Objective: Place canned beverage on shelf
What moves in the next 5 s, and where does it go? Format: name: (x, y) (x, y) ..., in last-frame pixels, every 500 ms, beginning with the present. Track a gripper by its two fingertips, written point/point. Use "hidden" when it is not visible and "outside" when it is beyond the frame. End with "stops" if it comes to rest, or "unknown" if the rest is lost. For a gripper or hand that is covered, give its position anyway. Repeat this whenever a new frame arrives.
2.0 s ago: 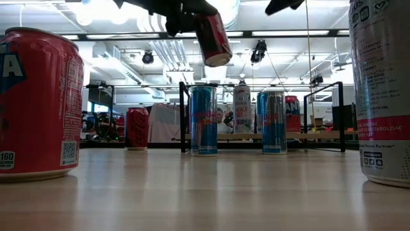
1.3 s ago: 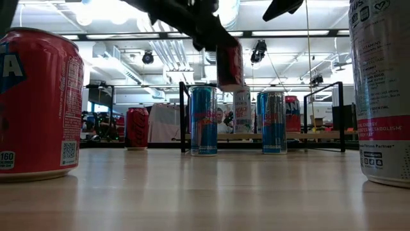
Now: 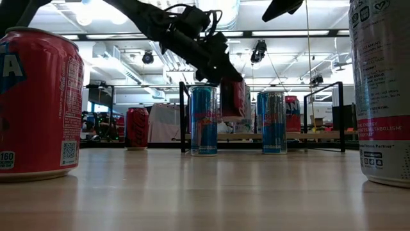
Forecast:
red Coca-Cola can: (233, 99) (233, 101) (231, 105) (230, 107) stops
robot's left gripper: (233, 82)/(240, 78) (233, 84)/(241, 80) (231, 88)/(239, 85) (230, 91)/(237, 88) (230, 90)/(238, 89) (230, 90)/(238, 88) (230, 92)/(237, 90) (229, 93)/(237, 91) (231, 91)/(238, 89) stops

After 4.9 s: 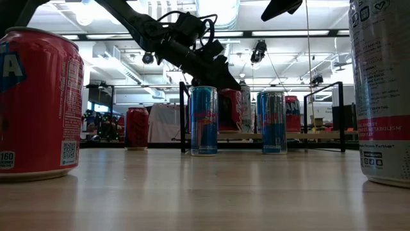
robot's left gripper: (230, 90)/(239, 88) (230, 70)/(238, 65) (226, 48)/(230, 42) (211, 52)/(212, 50) (214, 72)/(214, 72) (212, 77)/(212, 77) (215, 75)/(215, 75) (220, 87)/(220, 87) stops
robot's right gripper: (264, 19)/(264, 19) (263, 18)/(263, 18) (257, 24)/(257, 24) (247, 48)/(247, 48) (251, 71)/(251, 71) (247, 84)/(247, 84) (246, 82)/(246, 82) (246, 84)/(246, 85) (244, 87)/(244, 87) (241, 95)/(241, 95) (240, 84)/(240, 84)

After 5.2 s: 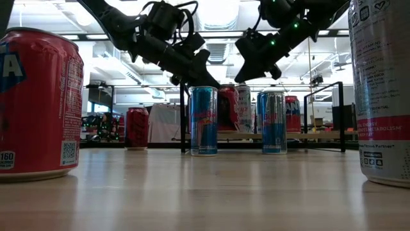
robot's left gripper: (218, 86)/(218, 86) (223, 79)/(223, 79) (221, 74)/(221, 74) (222, 84)/(222, 84) (222, 84)/(222, 84) (220, 84)/(220, 84) (217, 64)/(217, 64) (212, 36)/(212, 36) (207, 30)/(207, 30) stops
robot's right gripper: (237, 81)/(237, 81) (235, 80)/(235, 80) (236, 81)/(236, 81) (235, 87)/(235, 87) (239, 86)/(239, 86) (237, 84)/(237, 84) (242, 76)/(242, 76) (244, 83)/(245, 83) (241, 88)/(241, 88) (240, 87)/(240, 87) (239, 78)/(239, 78)

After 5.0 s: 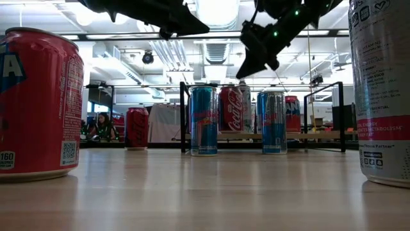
robot's left gripper: (208, 30)/(208, 30) (208, 30)/(208, 30) (203, 43)/(203, 43) stops
robot's right gripper: (239, 78)/(239, 78) (244, 90)/(244, 90) (241, 90)/(241, 90) (241, 90)/(241, 90) (241, 75)/(241, 75) (227, 84)/(227, 84) (225, 86)/(225, 86) (225, 89)/(225, 89) (222, 78)/(222, 78) (228, 83)/(228, 83) (230, 87)/(230, 87)

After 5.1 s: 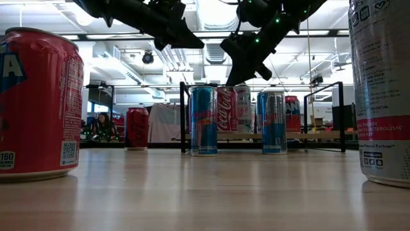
robot's left gripper: (202, 45)/(202, 45) (202, 45)/(202, 45) (202, 46)/(202, 46) (203, 45)/(203, 45) (205, 37)/(205, 37) (206, 25)/(206, 25) (203, 13)/(203, 13) stops
robot's right gripper: (229, 87)/(229, 87) (230, 88)/(230, 88) (231, 88)/(231, 88) (235, 71)/(235, 71) (234, 49)/(234, 49) (238, 44)/(238, 44) (257, 51)/(257, 51) (266, 52)/(266, 52) (293, 58)/(293, 58) (293, 58)/(293, 58) (289, 59)/(287, 61)

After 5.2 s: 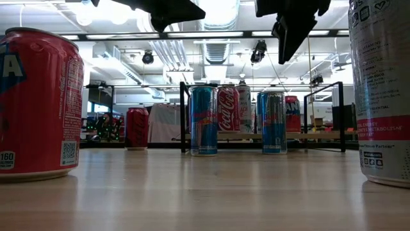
blue Red Bull can: (274, 123) (274, 123) (274, 123) (274, 123) (274, 123) (274, 123) (275, 113) (274, 104) (273, 96) (274, 100) (274, 107)
robot's right gripper: (287, 59)/(283, 62) (281, 63)/(270, 65) (279, 78)/(272, 81) (276, 90)/(270, 93) (273, 101)/(269, 103) (272, 102)/(270, 103) (272, 94)/(270, 95) (271, 70)/(266, 73) (272, 75)/(267, 77) (272, 83)/(267, 84) (275, 90)/(270, 90)

